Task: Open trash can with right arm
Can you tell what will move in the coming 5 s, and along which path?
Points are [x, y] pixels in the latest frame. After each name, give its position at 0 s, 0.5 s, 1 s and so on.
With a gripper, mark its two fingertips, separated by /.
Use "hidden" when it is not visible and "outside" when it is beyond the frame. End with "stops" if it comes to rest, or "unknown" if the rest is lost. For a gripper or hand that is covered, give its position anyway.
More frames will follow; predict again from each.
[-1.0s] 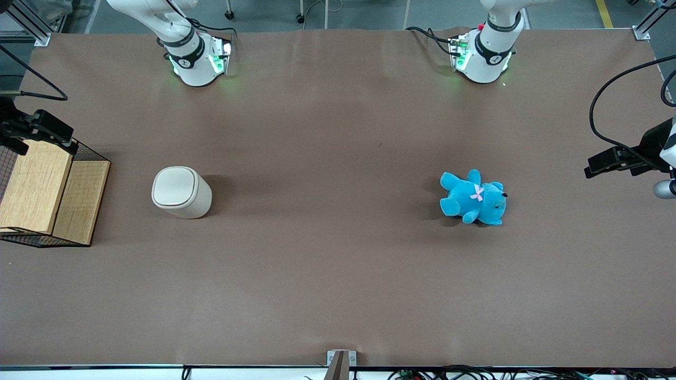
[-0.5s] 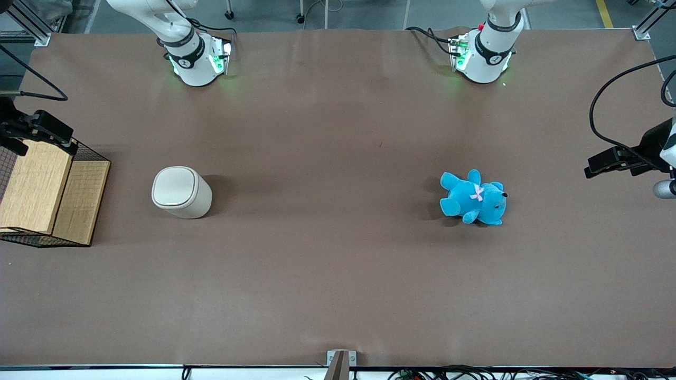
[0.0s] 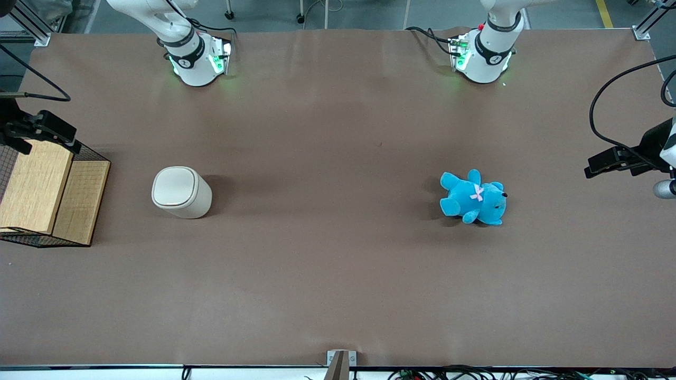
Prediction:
white trash can lid: [173, 186] [173, 186] [173, 186] [173, 186] [173, 186] [173, 186] [173, 186] [173, 186] [165, 184] [158, 182] [154, 182]
gripper: [33, 152]/[78, 151] [91, 161]/[109, 161] [145, 174]/[145, 174] [169, 184]/[169, 184] [178, 185]/[178, 185] [183, 184]/[183, 184] [185, 185]/[186, 185] [186, 186]/[186, 186] [158, 181]/[167, 180] [75, 174]/[111, 174] [22, 152]/[68, 151]

